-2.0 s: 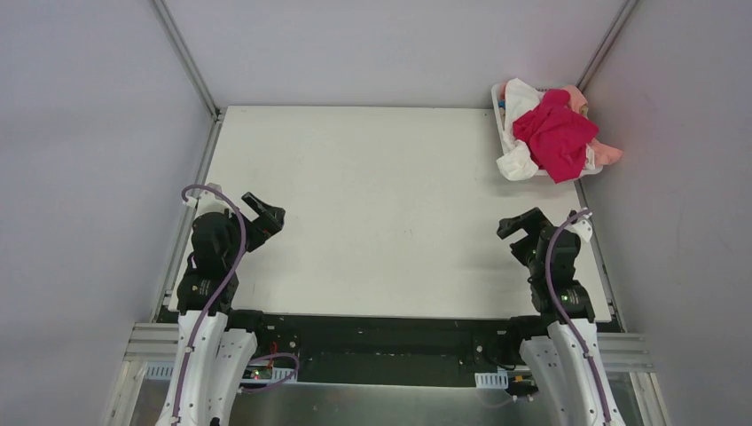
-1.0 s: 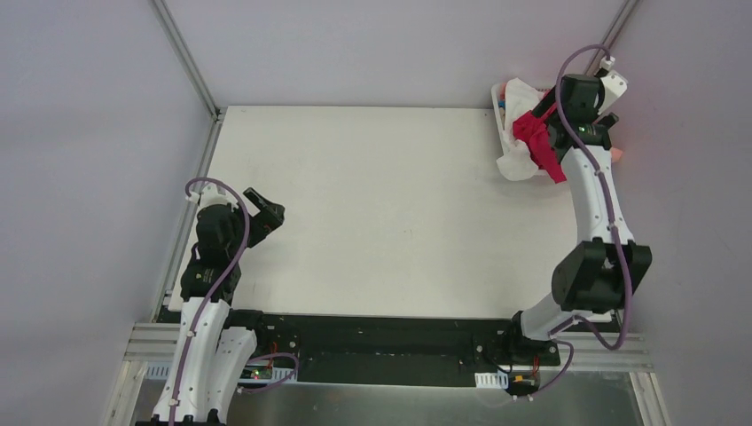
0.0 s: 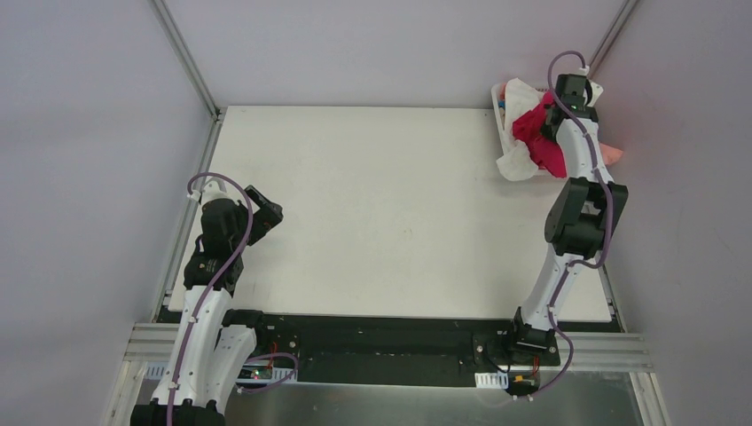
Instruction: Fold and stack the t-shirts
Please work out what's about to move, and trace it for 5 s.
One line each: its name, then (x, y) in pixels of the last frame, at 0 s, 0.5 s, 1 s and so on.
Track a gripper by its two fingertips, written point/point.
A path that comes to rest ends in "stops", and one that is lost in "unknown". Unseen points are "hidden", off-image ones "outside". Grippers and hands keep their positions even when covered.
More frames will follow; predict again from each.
crimson t-shirt: (555, 133) (563, 86) (431, 150) (399, 225) (410, 229) (410, 229) (410, 229) (410, 229) (409, 229) (401, 206) (391, 191)
robot's left gripper: (251, 226)/(278, 206) (251, 226)/(278, 206) (251, 225)/(279, 206) (257, 228)/(284, 209) (300, 226)/(328, 213) (322, 217)/(340, 210) (334, 217)/(335, 217) (330, 217)/(331, 217) (326, 214)/(327, 214) (296, 157)/(297, 157) (200, 133)/(201, 133)
robot's right gripper: (557, 137)/(557, 138) (584, 48)/(585, 49) (438, 63)/(439, 63) (450, 181)/(464, 188) (473, 190)/(504, 206) (472, 199)/(504, 214) (455, 198)/(488, 204) (454, 201)/(474, 201) (474, 205)/(474, 205) (508, 159)/(508, 159) (543, 157)/(543, 157)

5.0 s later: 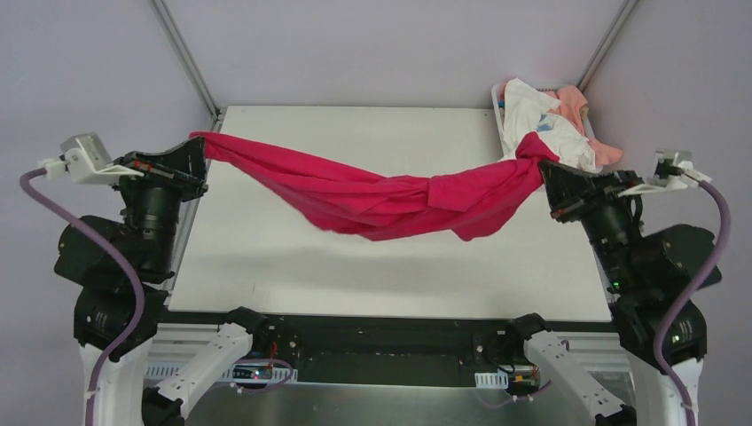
crimson t-shirt: (390, 192) (368, 216) (376, 229) (382, 232) (382, 232) (382, 232) (381, 228) (401, 202) (381, 174) (419, 203) (383, 221)
robot's left gripper: (199, 133)/(200, 133) (224, 140)/(225, 140) (265, 170)/(297, 159) (289, 253)/(323, 243) (292, 302)/(324, 291) (301, 298)/(322, 291) (317, 282)/(318, 282) (283, 227)/(284, 226) (235, 145)/(236, 145) (194, 132)/(195, 132) (259, 99)/(260, 99)
robot's right gripper: (544, 158)/(544, 158) (500, 204)/(500, 204) (483, 200)/(513, 219) (453, 209)/(485, 218) (431, 227)/(464, 227) (422, 231)/(452, 224) (438, 209)/(438, 209) (486, 154)/(486, 154) (538, 98)/(538, 98) (621, 124)/(621, 124) (524, 111)/(524, 111)

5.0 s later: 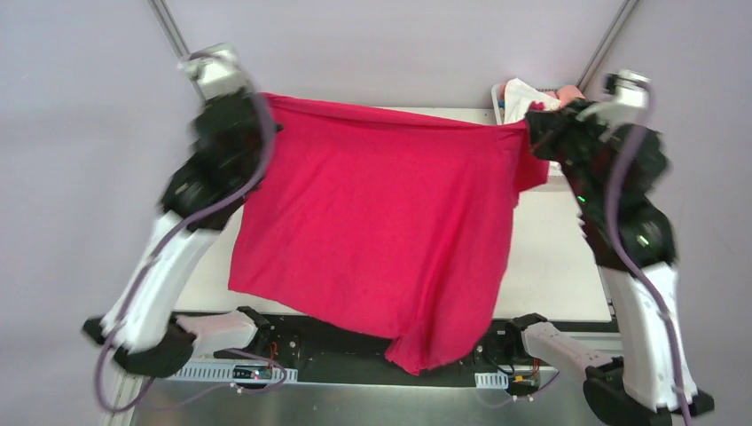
crimson t-shirt: (383, 220) (391, 235) (387, 232) (383, 236) (378, 240) (374, 245) (374, 245) (380, 233) (383, 211) stops
robot's left gripper: (255, 98)/(256, 98) (268, 146)/(299, 142) (277, 167)/(310, 159) (286, 220)/(316, 209) (262, 255)/(290, 236) (267, 228)/(296, 209) (279, 236)/(308, 220) (281, 230)/(310, 215) (289, 212)/(317, 197) (269, 207)/(298, 187) (249, 278)/(272, 252)
robot's right gripper: (530, 111)/(530, 111) (445, 144)/(478, 147) (446, 175)/(478, 185) (433, 220)/(464, 230) (414, 240)/(445, 246) (414, 176)/(444, 187) (414, 167)/(440, 179) (420, 136)/(441, 154) (422, 120)/(442, 137) (426, 119)/(453, 129) (431, 223)/(463, 230)

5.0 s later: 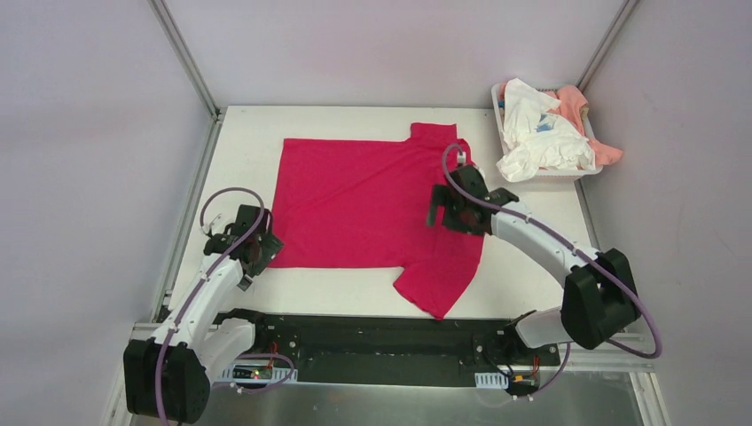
crimson t-shirt: (383, 211) (383, 211) (383, 211) (383, 211) (383, 211) (383, 212) (382, 211) (380, 202) (380, 194) stops
robot's left gripper: (249, 278)/(272, 251) (256, 280)/(268, 265) (264, 265)/(264, 264) (263, 263)/(263, 263) (263, 264)/(263, 264) (265, 268)/(265, 267) (265, 271)/(266, 270) (271, 241)/(271, 240) (267, 218)/(267, 217) (268, 211)/(268, 211) (256, 214)/(278, 189)
robot's right gripper: (430, 222)/(463, 228) (426, 228)/(458, 236) (423, 261)/(456, 263) (425, 296)/(452, 294) (428, 308)/(450, 307) (444, 313)/(445, 314) (447, 304)/(447, 304) (450, 244)/(450, 244) (450, 210)/(450, 210) (447, 193)/(447, 193) (433, 176)/(462, 180)

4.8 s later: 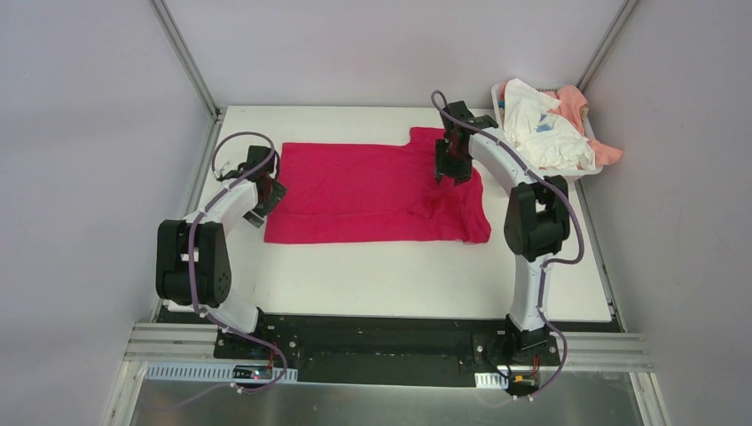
crimson t-shirt: (380, 192) (380, 192) (380, 192) (380, 192) (380, 192) (380, 192) (380, 192) (383, 195) (384, 213) (383, 228) (383, 229)
robot's left gripper: (260, 219)/(276, 199) (272, 212)/(296, 188) (279, 232)/(305, 212) (276, 232)/(303, 213) (274, 231)/(301, 212) (275, 231)/(301, 211) (277, 230)/(303, 211) (276, 233)/(302, 214) (271, 259)/(297, 237) (266, 244)/(292, 219) (267, 165)/(293, 149)
robot's right gripper: (440, 183)/(455, 184) (427, 194)/(456, 204) (403, 199)/(430, 208) (393, 155)/(418, 169) (404, 183)/(431, 195) (376, 174)/(403, 184) (426, 216)/(456, 227) (454, 217)/(482, 233) (456, 241)/(482, 260) (459, 224)/(485, 243) (440, 146)/(469, 153)

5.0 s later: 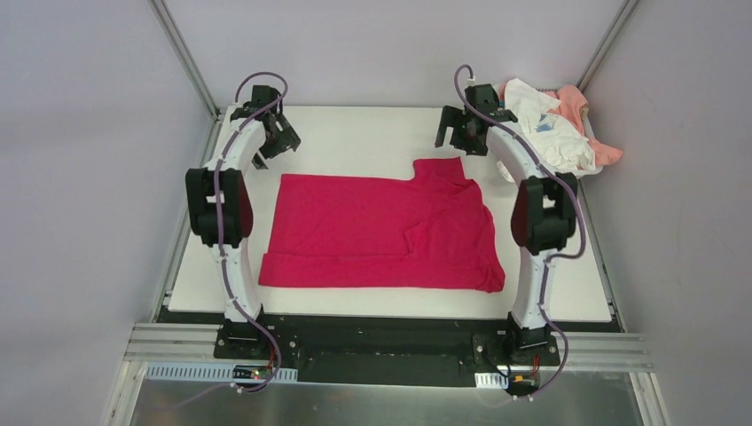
crimson t-shirt: (383, 229) (383, 229) (383, 229) (383, 230) (383, 234) (383, 244) (383, 248) stops
robot's left gripper: (267, 165)/(293, 149) (274, 175)/(291, 166) (284, 178)/(284, 178) (283, 184)/(284, 183) (281, 188)/(282, 188) (275, 214)/(275, 214) (267, 218)/(268, 218) (252, 239)/(275, 223) (263, 227)/(292, 207) (279, 238)/(307, 220) (276, 239)/(305, 221)
robot's right gripper: (439, 145)/(468, 152) (440, 150)/(468, 157) (441, 158)/(464, 164) (444, 165)/(446, 166) (441, 174)/(441, 174) (447, 212)/(447, 212) (458, 226)/(458, 226) (452, 266)/(463, 269) (434, 243)/(462, 254) (410, 232)/(438, 241) (387, 273)/(416, 276)

